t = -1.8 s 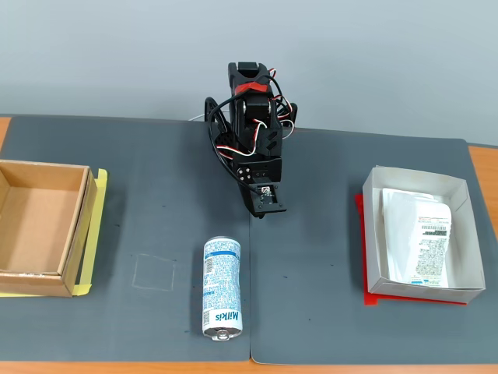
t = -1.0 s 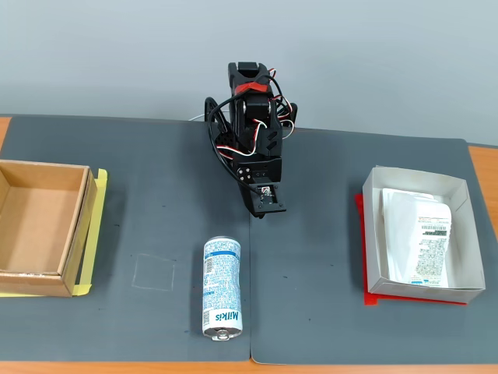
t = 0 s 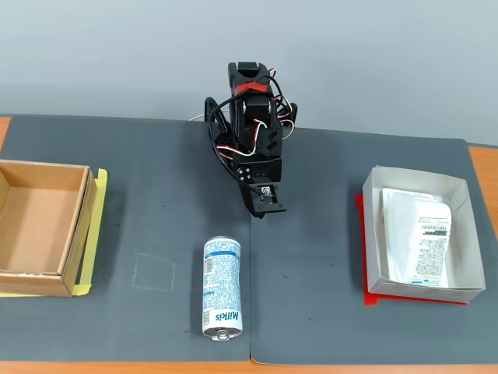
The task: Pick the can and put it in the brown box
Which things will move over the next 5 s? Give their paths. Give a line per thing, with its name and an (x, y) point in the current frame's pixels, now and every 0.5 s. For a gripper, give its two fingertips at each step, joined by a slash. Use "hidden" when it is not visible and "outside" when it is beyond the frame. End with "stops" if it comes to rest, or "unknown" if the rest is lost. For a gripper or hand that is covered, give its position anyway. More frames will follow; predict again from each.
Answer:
gripper: (258, 219)/(258, 219) (258, 219)/(258, 219) (258, 219)/(258, 219) (258, 219)/(258, 219) (258, 219)/(258, 219) (263, 206)/(263, 206) (271, 216)/(270, 216) (255, 256)/(255, 256) (251, 272)/(228, 270) (250, 278)/(209, 276) (248, 288)/(209, 286)

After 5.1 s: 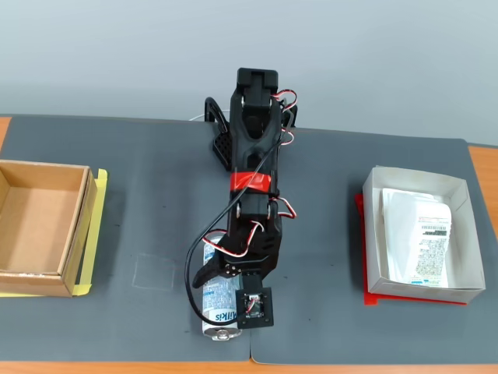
white and blue Milkis can: (223, 288) (223, 288) (223, 288) (226, 290) (229, 293) (225, 289) (175, 270) (85, 226) (19, 192) (11, 203) (4, 214)
gripper: (248, 288)/(209, 286) (243, 294)/(205, 290) (241, 295)/(204, 291) (240, 296)/(220, 294) (239, 296)/(220, 294) (240, 296)/(220, 294) (187, 277)/(165, 271) (94, 227)/(71, 219) (28, 194)/(6, 184) (17, 213)/outside (19, 211)/outside

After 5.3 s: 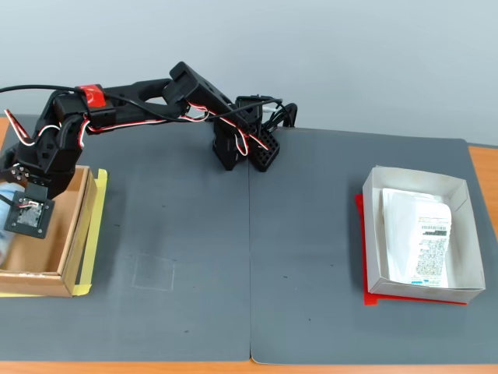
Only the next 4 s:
gripper: (24, 212)/outside (70, 203)/(29, 182) (145, 186)/(143, 185) (230, 176)/(230, 176) (251, 202)/(251, 202) (249, 227)/(248, 227) (249, 219)/(249, 219) stops

